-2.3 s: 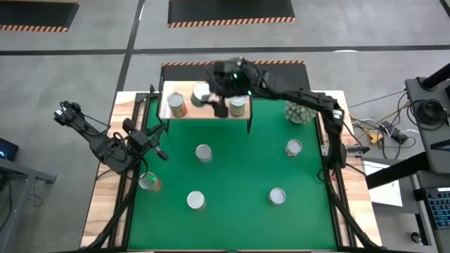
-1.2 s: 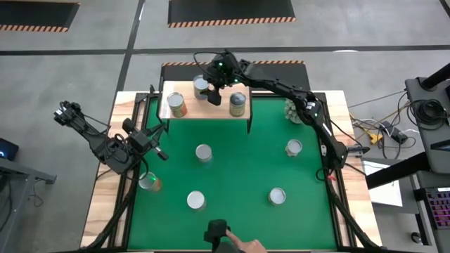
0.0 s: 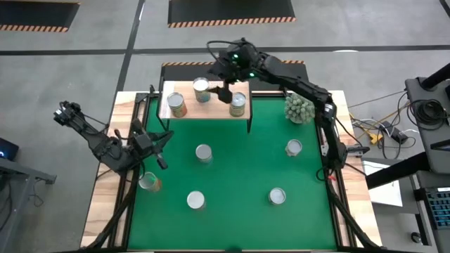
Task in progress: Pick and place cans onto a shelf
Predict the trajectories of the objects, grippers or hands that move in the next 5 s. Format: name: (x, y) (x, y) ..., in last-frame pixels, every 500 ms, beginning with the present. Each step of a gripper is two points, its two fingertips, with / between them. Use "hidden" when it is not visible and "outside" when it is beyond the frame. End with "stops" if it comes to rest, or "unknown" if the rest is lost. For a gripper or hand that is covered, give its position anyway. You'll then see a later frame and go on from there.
can with blue and yellow label: (202, 90) (202, 90) (202, 90) (202, 90) (202, 90) hidden hidden hidden hidden (181, 89) (181, 89)
robot's left gripper: (173, 131)/(173, 131) (189, 135)/(189, 135) (197, 109)/(197, 109) (202, 80)/(202, 80) (200, 81)/(200, 81) (186, 79)/(186, 79) (181, 80)/(181, 80) (178, 81)/(178, 81) (184, 83)/(184, 83) (202, 124)/(202, 124) (195, 126)/(195, 126)
robot's right gripper: (207, 91)/(207, 74) (220, 142)/(214, 122) (239, 166)/(234, 148) (246, 163)/(243, 145) (253, 159)/(251, 140) (253, 156)/(251, 138) (253, 156)/(251, 137) (253, 156)/(251, 137) (253, 154)/(252, 136) (259, 135)/(265, 121) (280, 138)/(291, 131)

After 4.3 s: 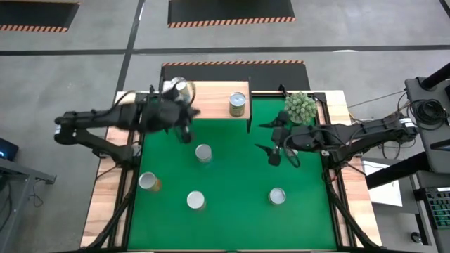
small can with red label: (293, 148) (293, 148) (293, 148) (293, 148) (293, 148) (293, 148) (289, 140) (282, 125) (275, 110) (252, 103) (224, 97)
robot's left gripper: (200, 110)/(200, 110) (198, 128)/(198, 128) (194, 126)/(194, 126) (194, 126)/(194, 126) (194, 127)/(194, 127) (194, 127)/(194, 127) (194, 127)/(194, 127) (194, 127)/(194, 127) (190, 126)/(190, 126) (179, 120)/(179, 120) (176, 119)/(176, 119)
robot's right gripper: (254, 143)/(258, 126) (272, 135)/(282, 124) (286, 145)/(299, 140) (287, 149)/(299, 143) (286, 149)/(298, 143) (286, 149)/(298, 143) (285, 149)/(296, 144) (284, 148)/(294, 143) (273, 117)/(283, 111) (258, 98)/(267, 89) (224, 91)/(232, 79)

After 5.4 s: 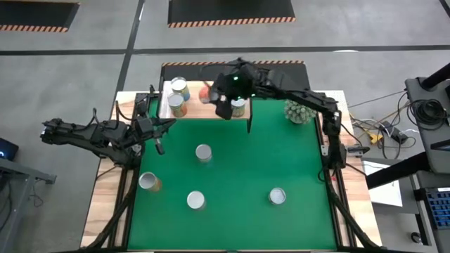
small can with red label: (207, 95) (206, 100) (205, 105) (205, 108) (204, 108) (207, 108) (210, 108) (213, 108) stops
robot's right gripper: (210, 102)/(214, 88) (206, 115)/(208, 101) (206, 116)/(208, 100) (203, 110)/(205, 95) (202, 104)/(202, 103) (204, 107)/(204, 107) (209, 106)/(209, 106) (213, 106)/(213, 106) (215, 106)/(215, 106) (211, 104)/(211, 104) (224, 128)/(224, 128)

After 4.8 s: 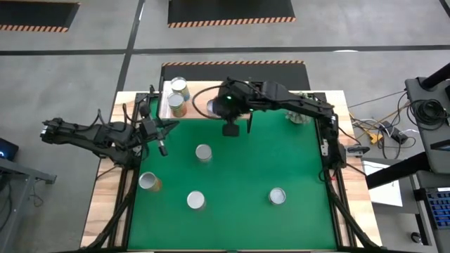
can with teal label: (204, 154) (204, 154) (204, 154) (204, 154) (204, 154) (204, 154) (204, 155) (205, 156) (205, 155) (206, 149) (200, 123)
robot's left gripper: (179, 121)/(179, 121) (183, 124)/(183, 124) (189, 130)/(189, 130) (198, 157)/(198, 157) (201, 157)/(201, 158) (198, 144)/(206, 157) (198, 142)/(206, 158) (196, 147)/(204, 163) (199, 148)/(207, 162) (206, 147)/(213, 159) (190, 113)/(203, 122)
robot's right gripper: (217, 114)/(217, 114) (232, 149)/(232, 149) (238, 149)/(238, 149) (254, 142)/(254, 142) (256, 143)/(256, 143) (257, 144)/(257, 144) (257, 143)/(257, 143) (257, 143)/(257, 142) (257, 140)/(257, 139) stops

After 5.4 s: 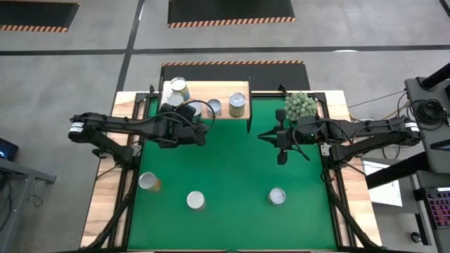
robot's left gripper: (186, 106)/(199, 113) (186, 105)/(200, 111) (187, 102)/(202, 108) (187, 102)/(202, 107) (186, 100)/(201, 105) (192, 94)/(207, 104) (194, 101)/(195, 102) (196, 100)/(196, 100) (197, 99)/(197, 99) (197, 99)/(197, 99) (214, 124)/(214, 124)

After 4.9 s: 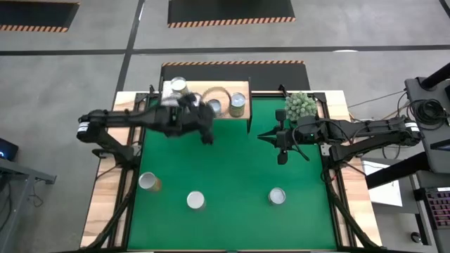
robot's left gripper: (210, 113)/(210, 113) (210, 161)/(210, 161) (201, 167)/(201, 167) (202, 165)/(202, 165) (189, 182)/(189, 182) (178, 211)/(178, 211) (180, 213)/(180, 213) (181, 212)/(181, 212) (189, 207)/(189, 207) (191, 206)/(191, 206) (191, 204)/(191, 204)
robot's right gripper: (257, 137)/(257, 136) (257, 136)/(257, 136) (256, 135)/(256, 135) (268, 161)/(268, 161) (252, 170)/(252, 169) (234, 171)/(233, 171) (216, 178)/(216, 178) (214, 180)/(214, 180) (211, 196)/(206, 186) (207, 204)/(200, 189) (199, 208)/(193, 196)

